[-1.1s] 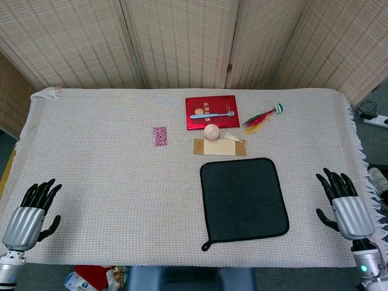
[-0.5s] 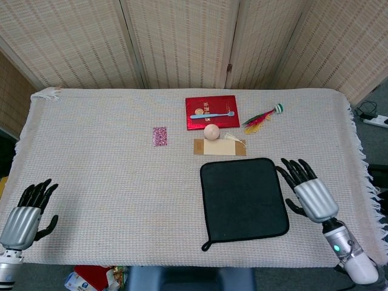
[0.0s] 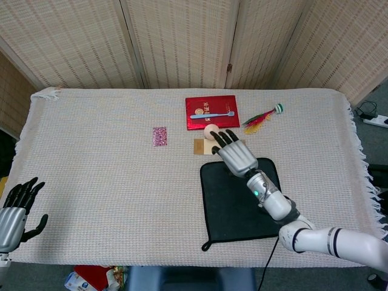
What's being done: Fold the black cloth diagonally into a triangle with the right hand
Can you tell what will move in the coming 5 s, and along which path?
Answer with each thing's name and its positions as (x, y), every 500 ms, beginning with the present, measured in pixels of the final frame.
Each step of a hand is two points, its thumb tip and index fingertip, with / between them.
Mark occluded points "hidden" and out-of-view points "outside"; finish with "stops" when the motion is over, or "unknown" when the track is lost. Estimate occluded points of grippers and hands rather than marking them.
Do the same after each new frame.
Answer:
black and yellow cloth: (244, 200) (244, 200) (244, 200) (244, 200) (244, 200) (248, 204) (254, 209) (256, 211) stops
left robot hand: (46, 215)/(44, 183) (35, 213)/(31, 180) (33, 212)/(28, 179) (33, 211)/(28, 178) (35, 210)/(30, 178) (41, 212)/(37, 179) (48, 213)/(45, 181) (49, 213)/(47, 181) (50, 213)/(49, 181) stops
right robot hand: (213, 153)/(211, 132) (190, 152)/(187, 137) (195, 156)/(192, 142) (199, 158)/(195, 145) (203, 160)/(200, 147) (231, 182)/(226, 168) (262, 208)/(256, 194) (272, 214)/(266, 200) (277, 216)/(270, 202) (284, 221)/(276, 202) (295, 229)/(283, 201)

